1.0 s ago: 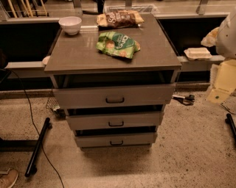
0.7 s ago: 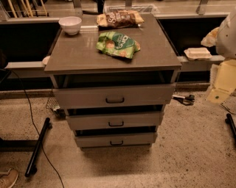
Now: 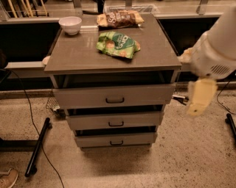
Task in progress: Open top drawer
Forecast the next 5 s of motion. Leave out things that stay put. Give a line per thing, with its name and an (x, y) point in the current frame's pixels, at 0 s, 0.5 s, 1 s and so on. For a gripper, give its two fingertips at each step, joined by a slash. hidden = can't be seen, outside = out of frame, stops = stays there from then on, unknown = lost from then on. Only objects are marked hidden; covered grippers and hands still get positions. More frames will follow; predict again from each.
robot gripper with yellow fingers: (192, 115)/(178, 59) (166, 128)/(154, 81) (156, 129)/(144, 85) (150, 125)/(139, 83) (143, 118)/(131, 80) (137, 114)/(125, 78) (134, 112)/(123, 78) (132, 112)/(122, 80) (130, 116)/(122, 84) (130, 113)/(123, 87) (129, 106)/(125, 96)

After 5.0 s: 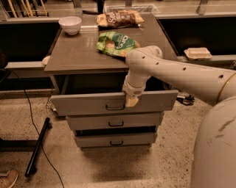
grey drawer with black handle: (114, 95) (115, 96) (115, 96) (115, 97) (115, 97) (115, 98) (115, 99) (115, 101) (115, 106) (116, 108) (116, 109)
robot gripper with yellow fingers: (129, 106)/(125, 96) (129, 105)/(126, 99) (129, 106)/(126, 99) (130, 108)/(125, 98) (131, 111)/(125, 97) (137, 124)/(126, 94) (141, 129)/(132, 97) (144, 130)/(137, 104) (145, 124)/(142, 117) (146, 128)/(143, 121) (146, 129)/(144, 122)

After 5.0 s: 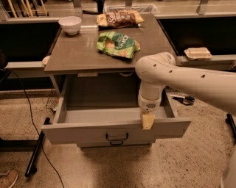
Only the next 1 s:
robot gripper with yellow fingers: (146, 129)/(144, 122) (148, 130)/(145, 118) (155, 134)/(147, 107)

